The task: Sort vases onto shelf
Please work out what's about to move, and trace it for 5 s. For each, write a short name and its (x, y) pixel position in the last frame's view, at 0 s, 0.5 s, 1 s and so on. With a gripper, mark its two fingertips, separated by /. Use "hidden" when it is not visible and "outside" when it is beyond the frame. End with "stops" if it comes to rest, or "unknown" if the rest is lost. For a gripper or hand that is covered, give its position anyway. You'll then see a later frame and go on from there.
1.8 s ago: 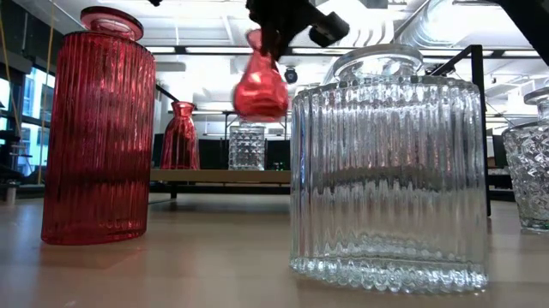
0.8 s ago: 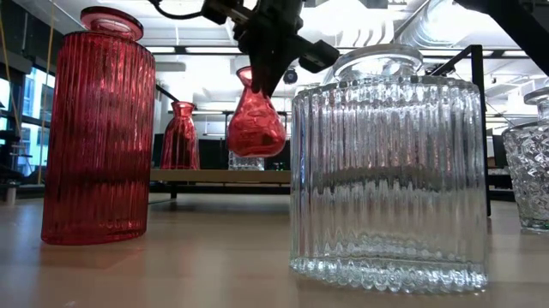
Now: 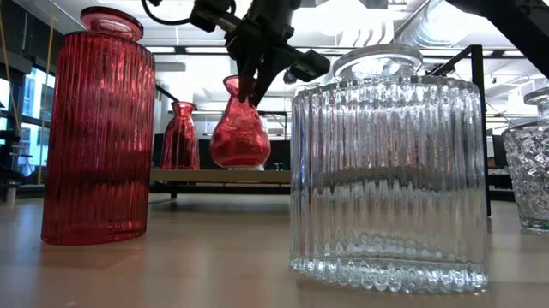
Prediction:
red bulbous glass vase: (240, 124) (232, 127) (215, 127) (205, 127) (202, 127) (202, 127) (202, 127) (202, 127) (202, 127) (192, 127) (181, 127)
robot's right gripper: (246, 103)/(249, 105) (234, 101)/(247, 107) (217, 96)/(230, 103) (203, 91)/(215, 99) (219, 70)/(231, 77) (262, 81)/(262, 82) (257, 76)/(257, 76) (236, 79)/(236, 79) (230, 110)/(230, 110) (214, 104)/(214, 104) (202, 101)/(202, 101)

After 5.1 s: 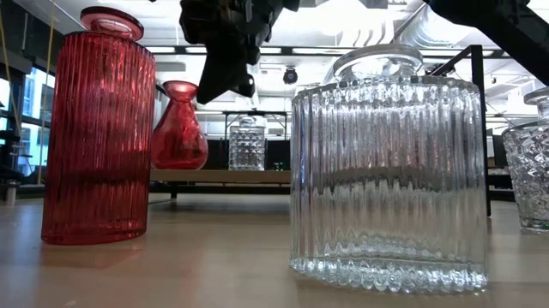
robot's right gripper: (201, 101)/(201, 101) (203, 96)/(203, 96) (189, 69)/(189, 69) (183, 72)/(183, 72) (167, 80)/(167, 80) (164, 83)/(164, 83) (169, 88)/(169, 88) (163, 87)/(163, 87) (163, 67)/(163, 67) (188, 83)/(188, 83) (214, 101)/(214, 101)

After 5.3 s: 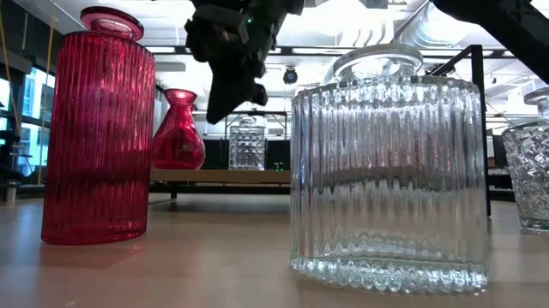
red bulbous glass vase: (178, 131) (178, 131) (171, 131) (167, 131) stops
robot's left gripper: outside outside outside outside outside outside outside outside outside outside (171, 12)/(174, 8)
robot's right gripper: (210, 121)/(210, 121) (198, 119)/(198, 119) (192, 116)/(192, 116) (186, 113)/(186, 113) (204, 122)/(204, 122) (203, 122)/(203, 122) (205, 123)/(205, 123) (197, 104)/(197, 104) (181, 92)/(181, 92) (182, 64)/(182, 64) (200, 68)/(200, 68)

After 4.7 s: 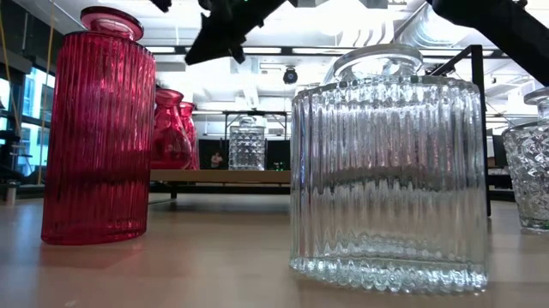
robot's left gripper: (166, 3)/outside (166, 8)/(168, 5) outside outside stops
robot's right gripper: (188, 62)/(188, 62) (200, 68)/(200, 68) (194, 54)/(194, 54) (187, 44)/(187, 44) (188, 51)/(188, 51) (174, 34)/(174, 34) (114, 49)/(114, 49) (134, 80)/(134, 80) (144, 92)/(144, 92) (152, 99)/(152, 99) (153, 100)/(153, 100)

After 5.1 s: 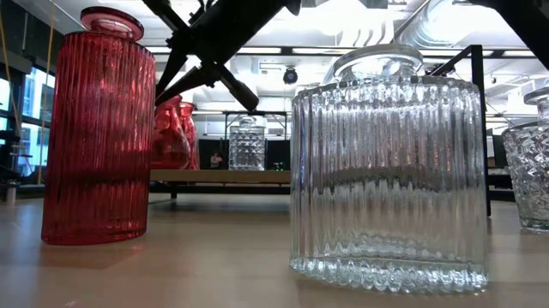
robot's right gripper: (154, 101)/(154, 101) (158, 104)/(158, 104) (164, 108)/(164, 108) (170, 113)/(170, 113) (150, 78)/(150, 78) (151, 23)/(151, 23) outside outside outside/(222, 31) (186, 9)/(214, 46) outside

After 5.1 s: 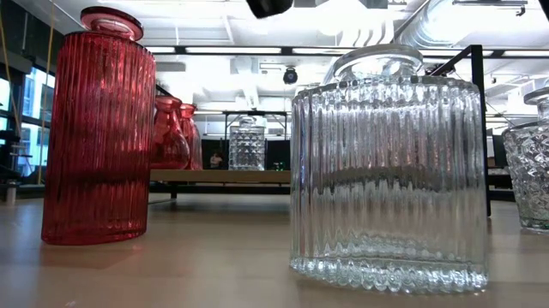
tall red ribbed oval vase: (100, 129) (100, 129) (100, 129) (98, 129) (86, 127) (55, 126) (109, 106) (95, 118) (60, 135) stops
robot's right gripper: outside outside/(162, 12) outside/(160, 49) (109, 28)/(157, 75) (139, 63)/(143, 67) (124, 50)/(125, 51) (120, 8)/(120, 9) (146, 20)/(146, 21) outside outside outside

